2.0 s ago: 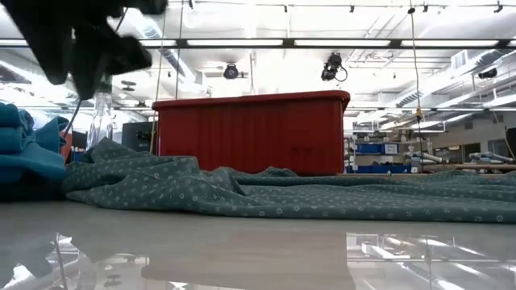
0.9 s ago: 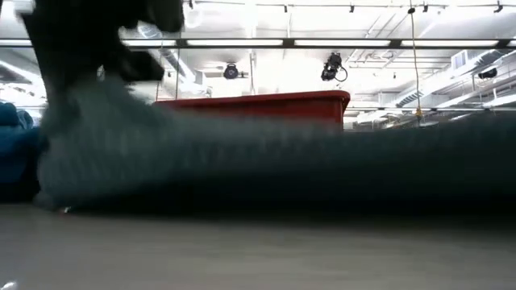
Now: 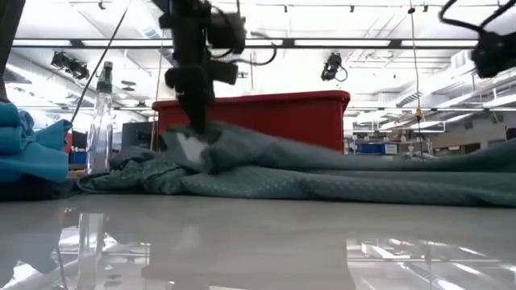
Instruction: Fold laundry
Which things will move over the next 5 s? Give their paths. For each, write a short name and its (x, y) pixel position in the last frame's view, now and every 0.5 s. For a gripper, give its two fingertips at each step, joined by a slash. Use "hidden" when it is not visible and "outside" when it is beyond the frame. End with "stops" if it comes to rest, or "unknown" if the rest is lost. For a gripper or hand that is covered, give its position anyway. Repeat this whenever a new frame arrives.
green patterned garment: (302, 172) (294, 182) (294, 183) (320, 190) (351, 195) (384, 210) (387, 212) (390, 214) (395, 214) (401, 214) (406, 214)
robot's left gripper: (201, 135)/(201, 134) (195, 130)/(193, 122) (186, 185)/(188, 179) (160, 185)/(158, 184) (185, 168)/(184, 168) (181, 161)/(181, 161) (256, 89)/(259, 79) (384, 87)/(406, 51) (278, 213)/(303, 192) (234, 180)/(245, 174) (236, 185)/(242, 182)
robot's right gripper: outside outside outside outside outside outside (504, 181)/(504, 181) outside outside (364, 178)/(364, 178) (416, 190)/(416, 190)

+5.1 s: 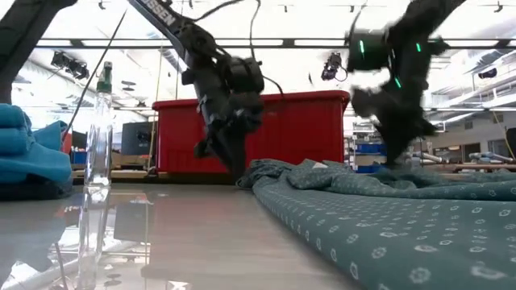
robot's left gripper: (238, 175)/(243, 170) (279, 129)/(282, 124) (287, 130)/(291, 122) (275, 137)/(279, 129) (272, 137)/(276, 133) (278, 130)/(283, 125) (289, 130)/(291, 124) (305, 156)/(305, 156) (311, 159)/(311, 160) (296, 149)/(296, 149) (267, 163)/(267, 163)
robot's right gripper: (388, 170)/(388, 170) (337, 128)/(345, 136) (325, 123)/(336, 132) (321, 145)/(333, 150) (322, 164)/(333, 166) (329, 158)/(330, 159) (358, 144)/(358, 144) (356, 143)/(356, 143) (356, 143)/(356, 143) (348, 136)/(348, 136) (319, 156)/(320, 157)

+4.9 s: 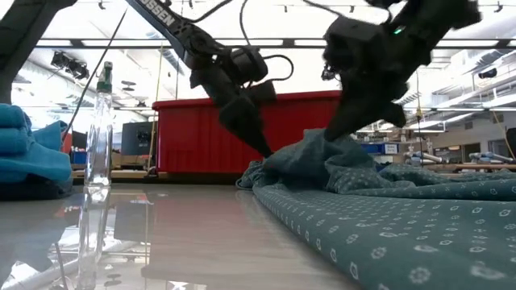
robot's left gripper: (271, 158)/(271, 158) (259, 153)/(259, 153) (267, 134)/(267, 133) (285, 131)/(284, 128) (268, 178)/(268, 177) (299, 133)/(299, 133) (282, 173)/(282, 172) (273, 157)/(273, 156) (269, 159)/(270, 158) (278, 155)/(281, 151) (282, 164)/(286, 160)
robot's right gripper: (327, 140)/(327, 141) (318, 139)/(329, 152) (346, 144)/(365, 161) (342, 134)/(361, 149) (401, 171)/(416, 181) (345, 152)/(359, 160) (319, 174)/(330, 180) (317, 165)/(321, 173) (299, 137)/(304, 141) (315, 159)/(315, 158) (320, 162)/(320, 163)

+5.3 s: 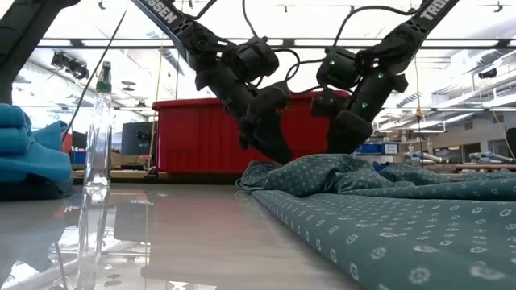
green patterned garment: (406, 213) (406, 213) (406, 213) (395, 215) (380, 219) (378, 220) (375, 222) (298, 167) (262, 147) (258, 145) (258, 145)
robot's left gripper: (286, 163)/(290, 160) (279, 165)/(283, 162) (288, 149)/(292, 145) (249, 192)/(254, 190) (216, 178)/(220, 176) (240, 112)/(244, 106) (375, 114)/(392, 92) (173, 244)/(182, 241) (211, 155)/(213, 152) (277, 132)/(281, 129) (240, 194)/(243, 193)
robot's right gripper: (320, 172)/(319, 172) (335, 172)/(335, 172) (338, 155)/(343, 157) (379, 156)/(388, 164) (337, 201)/(348, 208) (407, 168)/(412, 172) outside (70, 39)/outside (465, 131)/(461, 135) (379, 188)/(379, 188) (507, 183)/(507, 184)

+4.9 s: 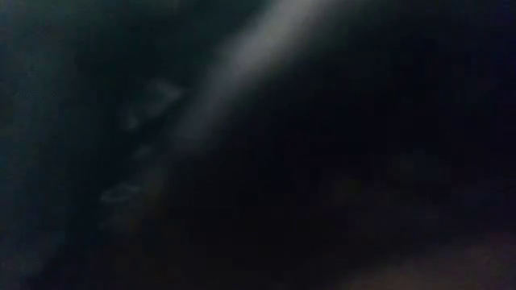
green patterned garment: (258, 145) (258, 145) (258, 157) (251, 175) (245, 190) (238, 196) (232, 202) (230, 203) (230, 202) (246, 198) (274, 193)
robot's left gripper: (250, 183)/(254, 182) (259, 152)/(262, 150) (195, 203)/(195, 203) (189, 196)/(189, 196) (176, 136)/(176, 135) (137, 190)/(137, 190) (155, 173)/(155, 173) (154, 141)/(153, 141) (77, 192)/(77, 192) (96, 174)/(96, 174) (153, 115)/(153, 115)
robot's right gripper: (475, 199)/(475, 199) (418, 143)/(418, 144) (392, 198)/(392, 198) (419, 192)/(419, 192) (427, 162)/(428, 162) (482, 197)/(482, 197) outside (503, 135)/(503, 135) (417, 189)/(418, 189) (416, 188)/(416, 188) (424, 119)/(421, 126)

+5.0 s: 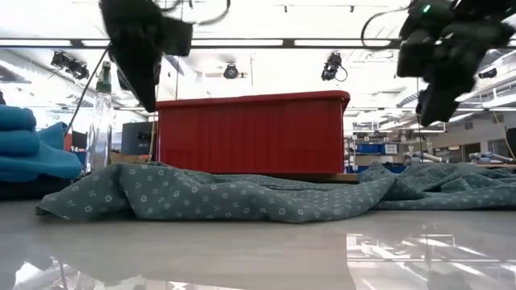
green patterned garment: (274, 193) (274, 193) (276, 194) (260, 195) (247, 186) (236, 171) (240, 171) (247, 175) (254, 179) (220, 181) (186, 183)
robot's left gripper: (153, 115)/(153, 115) (164, 168)/(139, 158) (138, 183)/(94, 169) (108, 246)/(93, 248) (71, 78)/(71, 78) (112, 102)/(112, 102) (121, 121)/(121, 121) (129, 131)/(132, 128) (165, 175)/(171, 175) (39, 195)/(48, 180) (43, 114)/(70, 61)
robot's right gripper: (424, 119)/(421, 126) outside outside outside outside outside (458, 137)/(459, 137) (441, 122)/(452, 129) (468, 184)/(475, 184) (367, 191)/(368, 190) (329, 121)/(331, 124)

